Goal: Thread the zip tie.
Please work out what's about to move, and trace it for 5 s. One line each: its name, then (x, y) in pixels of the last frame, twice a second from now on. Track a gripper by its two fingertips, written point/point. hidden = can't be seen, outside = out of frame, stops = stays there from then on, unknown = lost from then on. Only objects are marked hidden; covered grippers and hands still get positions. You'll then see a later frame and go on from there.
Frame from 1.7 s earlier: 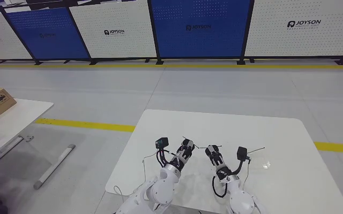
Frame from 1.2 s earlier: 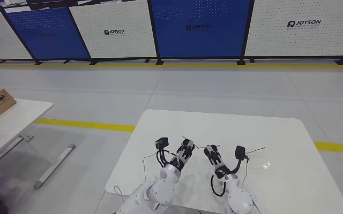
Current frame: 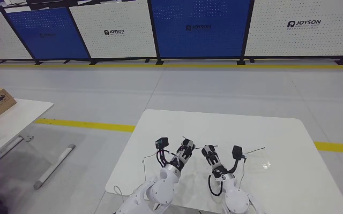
robot's right gripper: (205, 145)/(205, 146) (205, 145)/(205, 146) (206, 145)/(206, 145) (206, 145)/(206, 145) (213, 145)/(213, 146) (211, 146)/(211, 146) stops

